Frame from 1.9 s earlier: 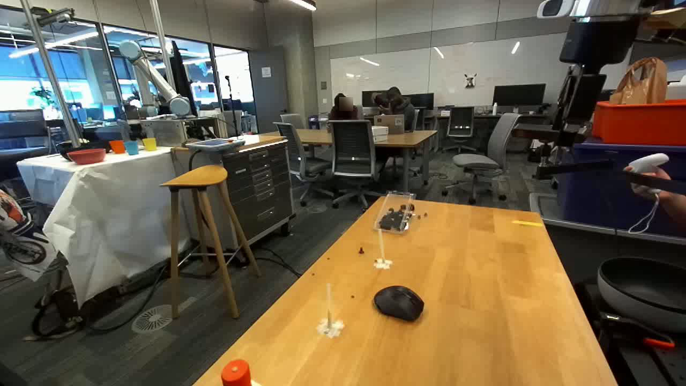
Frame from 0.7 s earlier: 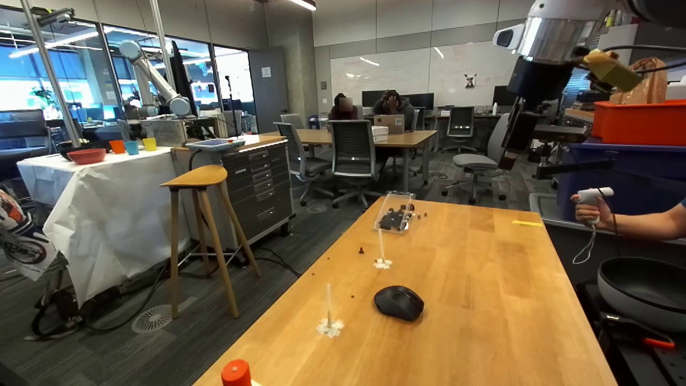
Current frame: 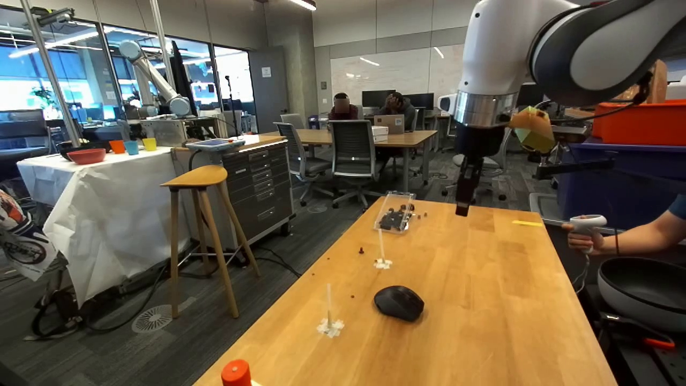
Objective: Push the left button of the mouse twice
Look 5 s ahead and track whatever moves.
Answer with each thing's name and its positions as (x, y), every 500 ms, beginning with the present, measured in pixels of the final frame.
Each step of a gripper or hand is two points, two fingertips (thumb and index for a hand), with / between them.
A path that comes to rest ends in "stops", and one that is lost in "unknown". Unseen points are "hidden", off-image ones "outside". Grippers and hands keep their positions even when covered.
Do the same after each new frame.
operator's hand: (581, 225)/(563, 226) (579, 244)/(558, 245) (582, 261)/(562, 261) (587, 269)/(566, 268) (588, 270)/(566, 269) (587, 270)/(565, 270) (586, 270)/(564, 270) (587, 252)/(566, 253) (588, 228)/(569, 231) (589, 204)/(572, 208) (588, 183)/(573, 187)
gripper: (466, 201)/(461, 215) (439, 236)/(439, 237) (419, 264)/(419, 265) (411, 283)/(410, 283) (408, 290)/(408, 290) (411, 290)/(411, 290) (412, 289)/(412, 289) (410, 287)/(410, 287) (400, 264)/(400, 264) (407, 249)/(407, 249) (428, 194)/(428, 194)

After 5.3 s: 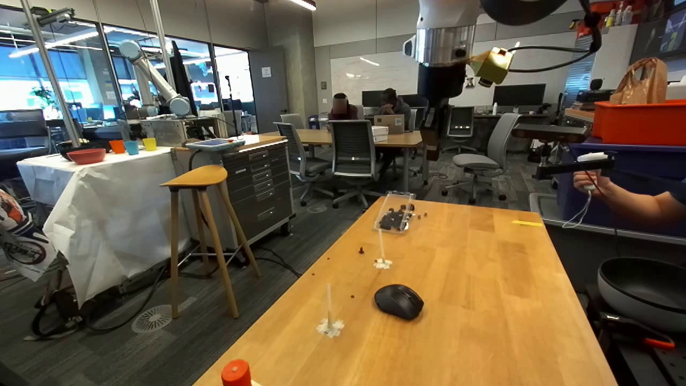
operator's hand: (587, 168)/(573, 173) (585, 182)/(569, 184) (583, 212)/(564, 212) (581, 229)/(561, 230) (580, 244)/(558, 244) (580, 254)/(559, 253) (581, 261)/(561, 260) (583, 269)/(563, 268) (585, 268)/(564, 267) (587, 267)/(564, 265) (590, 251)/(568, 251)
gripper: (433, 160)/(433, 160) (436, 140)/(436, 140) (439, 174)/(439, 174) (432, 211)/(432, 211) (428, 240)/(428, 241) (427, 259)/(427, 260) (419, 270)/(419, 270) (413, 281)/(413, 281) (414, 287)/(414, 287) stops

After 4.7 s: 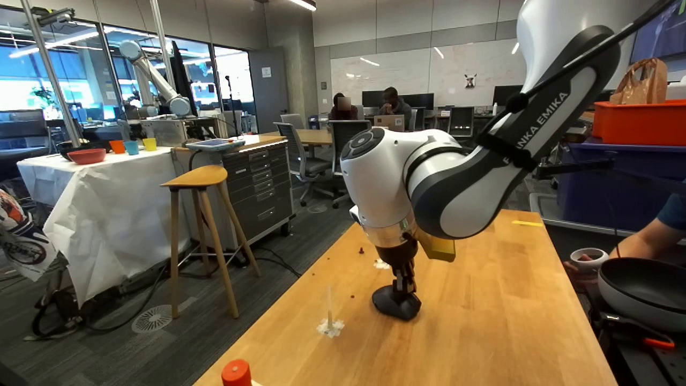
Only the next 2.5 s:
operator's hand: (587, 266)/(565, 265) (593, 237)/(571, 238) (598, 209)/(577, 212) (605, 193)/(583, 199) (614, 185)/(589, 188) (609, 176)/(588, 175)
gripper: (411, 289)/(411, 290) (402, 275)/(402, 275) (397, 235)/(397, 236) (410, 220)/(410, 220) (439, 208)/(439, 208) (448, 203)/(448, 203)

